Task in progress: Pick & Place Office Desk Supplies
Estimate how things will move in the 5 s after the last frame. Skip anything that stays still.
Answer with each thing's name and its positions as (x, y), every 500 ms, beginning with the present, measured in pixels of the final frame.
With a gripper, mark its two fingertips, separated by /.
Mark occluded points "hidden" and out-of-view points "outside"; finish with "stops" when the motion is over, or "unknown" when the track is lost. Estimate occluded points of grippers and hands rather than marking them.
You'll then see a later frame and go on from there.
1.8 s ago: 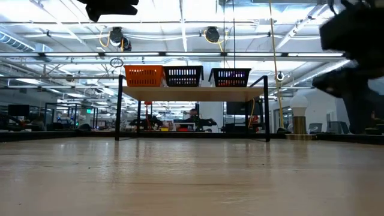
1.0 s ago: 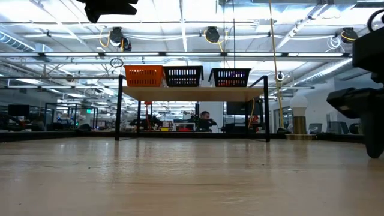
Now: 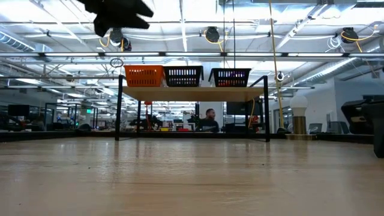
red cable: hidden hidden (378, 160) (357, 27) (238, 20) (230, 21) (196, 29) (186, 39) (184, 50) (183, 76) hidden
robot's left gripper: (149, 27)/(152, 17) (158, 20)/(162, 8) (159, 18)/(163, 6) (160, 16)/(163, 3) (160, 15)/(163, 2) (156, 14)/outside (156, 14)/(158, 0) (153, 20)/(153, 6) (154, 22)/(155, 10) (156, 23)/(157, 13) outside
robot's right gripper: outside/(374, 149) outside/(371, 154) (378, 136)/(377, 136) (327, 16)/(327, 16) (242, 11)/(242, 11) (234, 11)/(234, 11) (205, 23)/(205, 23) (193, 40)/(193, 40) (193, 45)/(193, 45) (190, 45)/(194, 47) (191, 22)/(182, 30)

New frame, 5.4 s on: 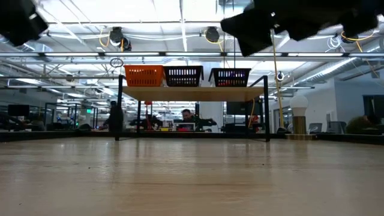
red and black cable: hidden hidden hidden hidden hidden hidden (194, 6) (196, 26) (191, 47) (194, 50) (196, 51)
robot's left gripper: (45, 31)/(23, 8) outside outside (45, 107)/(45, 107) outside outside outside (190, 0)/(190, 0) (190, 26)/(190, 26) (190, 30)/(190, 30) (190, 31)/(190, 31)
robot's right gripper: (245, 9)/(224, 28) (250, 35)/(235, 50) (245, 35)/(231, 49) (245, 35)/(231, 49) (245, 36)/(231, 49) (238, 38)/(226, 49) (224, 47)/(217, 56) (227, 55)/(219, 62) (227, 56)/(219, 64) (224, 56)/(218, 65) (218, 53)/(216, 64)

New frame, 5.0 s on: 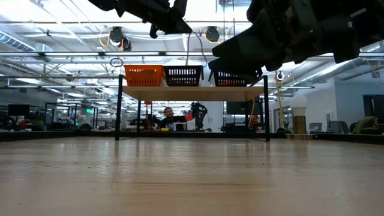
robot's left gripper: (190, 31)/(190, 31) (192, 30)/(192, 30) (192, 30)/(192, 30) (192, 30)/(192, 30) (191, 31)/(191, 31) (192, 34)/(192, 34) (184, 49)/(184, 49) (185, 47)/(190, 43) (149, 40)/(149, 33) (106, 64)/(101, 55) (91, 76)/(83, 67)
robot's right gripper: (218, 53)/(216, 64) (219, 52)/(216, 63) (219, 52)/(216, 63) (219, 52)/(216, 63) (219, 53)/(216, 64) (219, 54)/(216, 65) (219, 59)/(217, 68) (219, 59)/(217, 69) (277, 56)/(269, 67) (310, 34)/(297, 49) (319, 54)/(305, 67)

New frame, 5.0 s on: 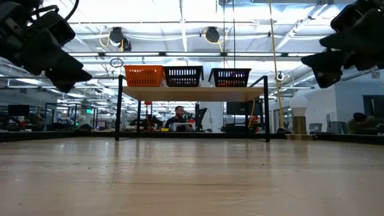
robot's left gripper: (91, 76)/(83, 67) (74, 98)/(63, 91) (65, 109)/(54, 101) (53, 104)/(36, 95) (60, 65)/(42, 54) (42, 35)/(14, 22) (41, 30)/(12, 18) (53, 35)/(29, 22) (45, 32)/(19, 16) (45, 27)/(19, 11) (45, 27)/(19, 11)
robot's right gripper: (319, 54)/(305, 67) (324, 77)/(311, 87) (319, 58)/(307, 72) (319, 53)/(305, 65) (342, 41)/(322, 56) (350, 32)/(327, 48) (339, 39)/(320, 53) (334, 43)/(316, 56) (336, 42)/(318, 55) stops

